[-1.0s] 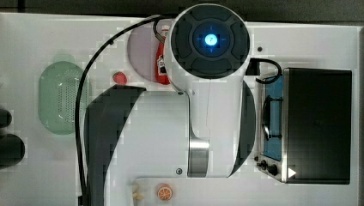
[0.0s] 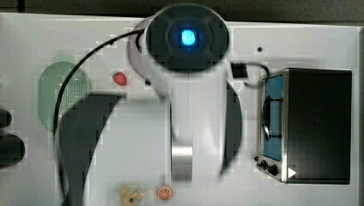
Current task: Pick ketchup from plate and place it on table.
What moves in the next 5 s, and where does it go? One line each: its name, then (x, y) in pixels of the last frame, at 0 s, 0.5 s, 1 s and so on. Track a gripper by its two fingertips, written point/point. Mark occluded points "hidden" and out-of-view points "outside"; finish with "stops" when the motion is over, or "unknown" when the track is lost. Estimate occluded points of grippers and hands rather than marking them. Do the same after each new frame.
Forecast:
red ketchup bottle: hidden hidden hidden (165, 56) (162, 53) (163, 52) (169, 43) (191, 57) (204, 96) (198, 109) (195, 112)
gripper: (197, 107)/(166, 82) (189, 92)/(162, 81) (186, 77)/(161, 73) (181, 64)/(158, 63) (174, 64)/(157, 64) (176, 64)/(159, 63) (188, 61)/(168, 60) (207, 80)/(182, 73) (217, 118)/(197, 110) (206, 128)/(189, 121) (207, 128)/(185, 119)

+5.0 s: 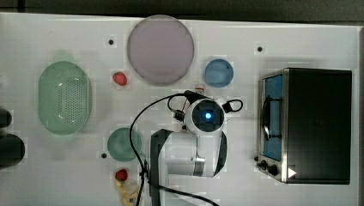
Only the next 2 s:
gripper: (208, 127)/(185, 118) (210, 123)/(186, 109) (209, 109)/(181, 88) (212, 114)/(179, 87) (213, 126)/(180, 99)

